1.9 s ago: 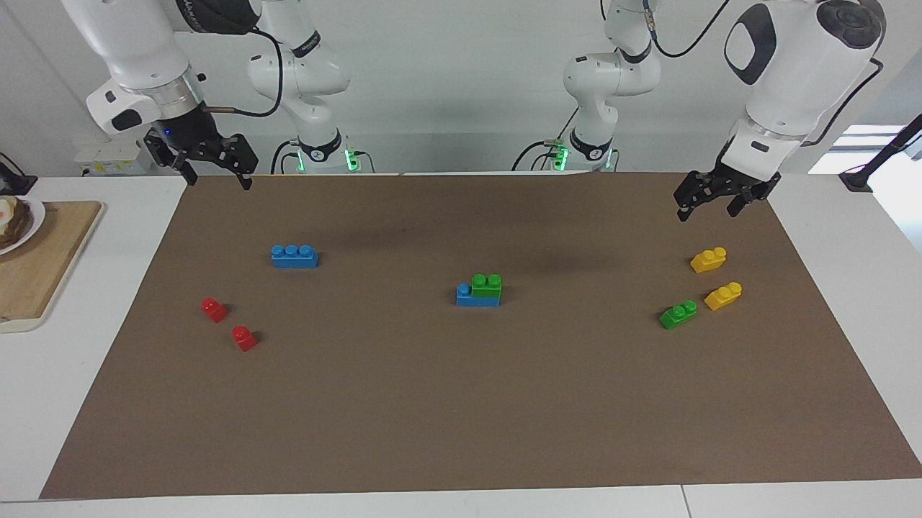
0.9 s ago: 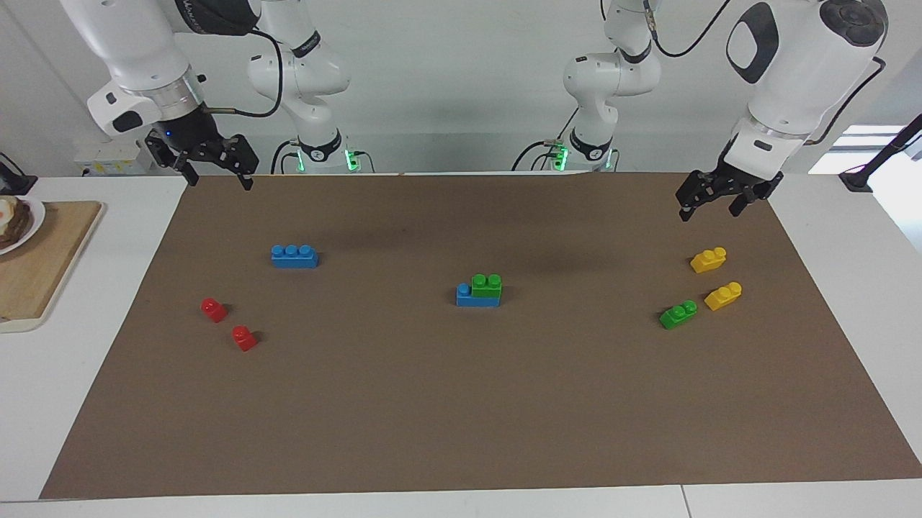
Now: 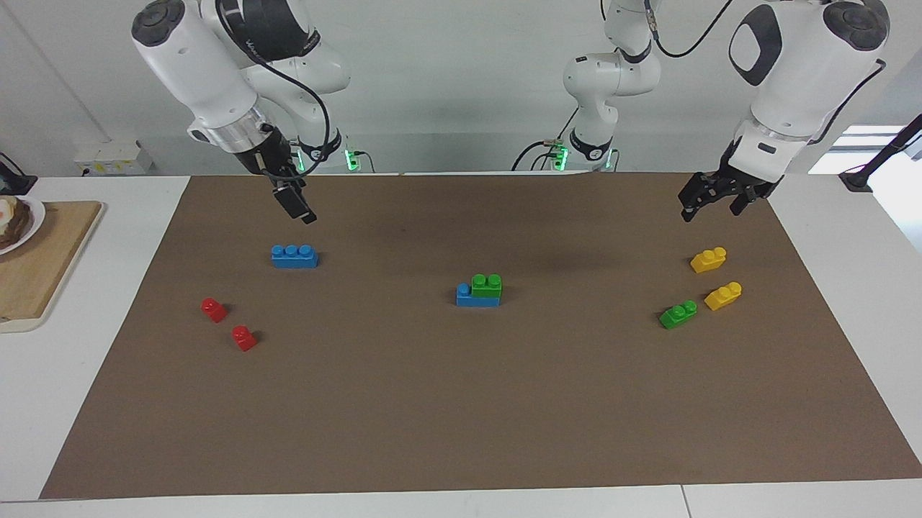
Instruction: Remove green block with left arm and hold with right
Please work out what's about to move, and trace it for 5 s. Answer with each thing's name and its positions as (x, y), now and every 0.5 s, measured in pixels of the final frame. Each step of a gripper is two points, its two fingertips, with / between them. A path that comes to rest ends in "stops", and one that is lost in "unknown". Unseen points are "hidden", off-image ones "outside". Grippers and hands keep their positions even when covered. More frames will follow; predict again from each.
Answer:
robot's left gripper: (689, 217)/(734, 211) (685, 219)/(728, 212) (663, 224)/(703, 213) (639, 230)/(672, 212) (629, 237)/(650, 211) (608, 255)/(615, 223) (589, 271)/(589, 237) (559, 275)/(553, 241) (525, 287)/(516, 254) (504, 297)/(495, 264) (503, 300)/(492, 267)
robot's right gripper: (303, 188)/(312, 220) (368, 212)/(369, 247) (404, 239)/(404, 274) (426, 244)/(425, 278) (442, 253)/(439, 286) (451, 266)/(448, 298) (453, 277)/(450, 308) (464, 277)/(463, 308) (468, 283)/(467, 313) (466, 289)/(464, 314) (467, 297)/(466, 310)

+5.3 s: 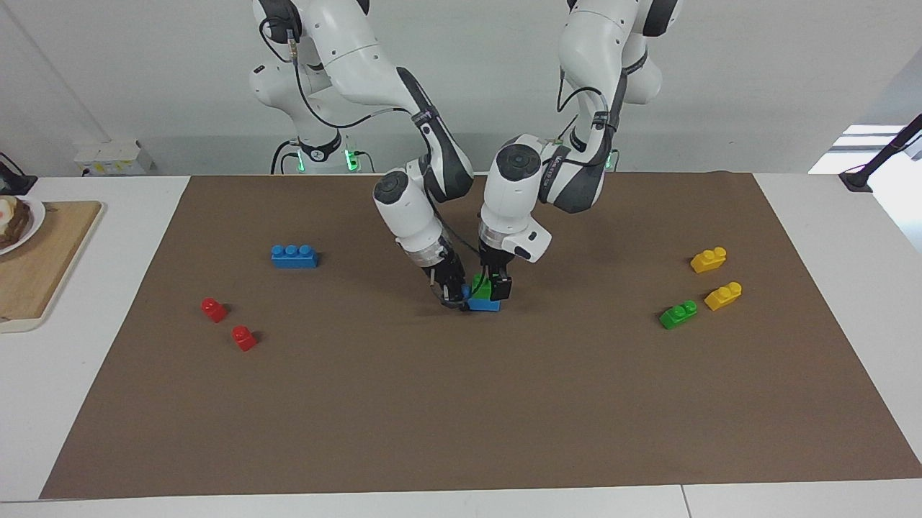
green block: (487, 288) (487, 288) (487, 287) (504, 275) (560, 257) (632, 259) (668, 261) (656, 268) (647, 267) stops
long blue block: (480, 299) (480, 300) (480, 300) (480, 300) (464, 302) (397, 304) (318, 306) (309, 303) stops
robot's left gripper: (495, 299)/(485, 267) (485, 296)/(477, 266) (484, 295)/(481, 281) (494, 280)/(491, 267) (563, 264)/(561, 250) (633, 263)/(639, 251) (662, 259)/(674, 254) (648, 262)/(661, 260) (638, 263)/(650, 259) (645, 263)/(675, 252) (671, 245)/(706, 233)
robot's right gripper: (467, 299)/(466, 310) (467, 300)/(466, 310) (467, 299)/(466, 310) (468, 299)/(467, 310) (458, 304)/(457, 316) (386, 306)/(386, 319) (301, 306)/(299, 319) (299, 304)/(296, 316) (300, 302)/(298, 318) (296, 287)/(294, 317) (265, 256)/(266, 287)

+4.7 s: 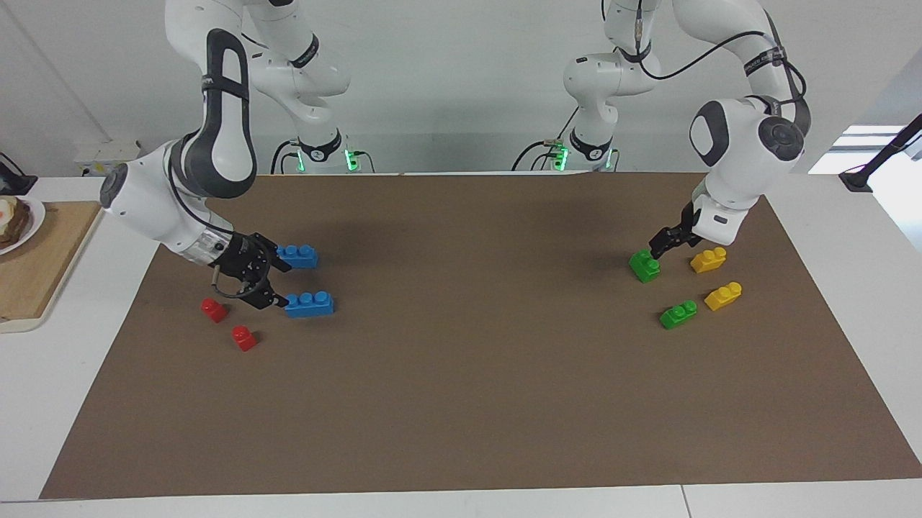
robot's left gripper: (656, 255)/(690, 244) (680, 234)/(717, 222) (685, 218)/(723, 206) (685, 216)/(723, 204) (678, 219)/(720, 209) (682, 213)/(724, 203) (683, 210)/(726, 200) (684, 210)/(726, 200) (683, 207)/(726, 197) (685, 200)/(729, 191) (687, 197)/(730, 188)
robot's right gripper: (288, 272)/(286, 304) (243, 241)/(253, 270) (195, 210)/(233, 220) (183, 193)/(234, 195) stops

